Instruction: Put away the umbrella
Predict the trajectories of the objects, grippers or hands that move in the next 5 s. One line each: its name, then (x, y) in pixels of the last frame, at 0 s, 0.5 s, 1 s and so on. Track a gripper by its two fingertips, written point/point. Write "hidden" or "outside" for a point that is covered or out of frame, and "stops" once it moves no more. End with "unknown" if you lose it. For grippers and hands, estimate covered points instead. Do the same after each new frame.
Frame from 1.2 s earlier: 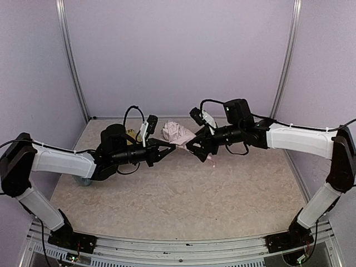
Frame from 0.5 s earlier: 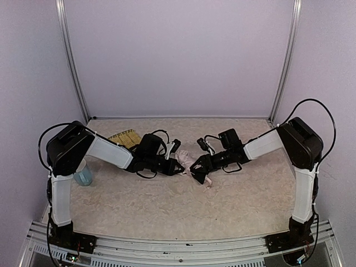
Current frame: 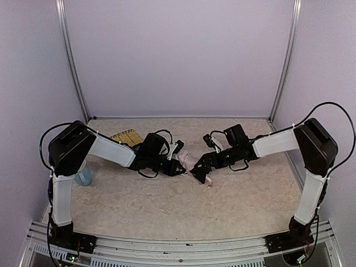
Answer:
pink folded umbrella: (192, 165) (192, 166) (190, 165) (188, 162) (187, 160) (191, 158) (213, 145) (240, 133) (258, 149) stops
left gripper: (186, 170)/(185, 172) (186, 170)/(185, 172) (187, 169)/(186, 171) (187, 168)/(187, 171) (188, 168)/(188, 171) (189, 170)/(189, 172) (186, 163)/(184, 166) (182, 153)/(179, 158) (172, 141)/(171, 145) (132, 95)/(131, 106) (105, 109)/(107, 122)
right gripper: (190, 171)/(197, 172) (193, 180)/(202, 182) (192, 179)/(200, 180) (190, 176)/(197, 174) (190, 174)/(195, 169) (192, 171)/(197, 166) (213, 158)/(217, 152) (239, 145)/(242, 139) (256, 152)/(259, 148) (265, 127)/(269, 139) (267, 135)/(270, 151)

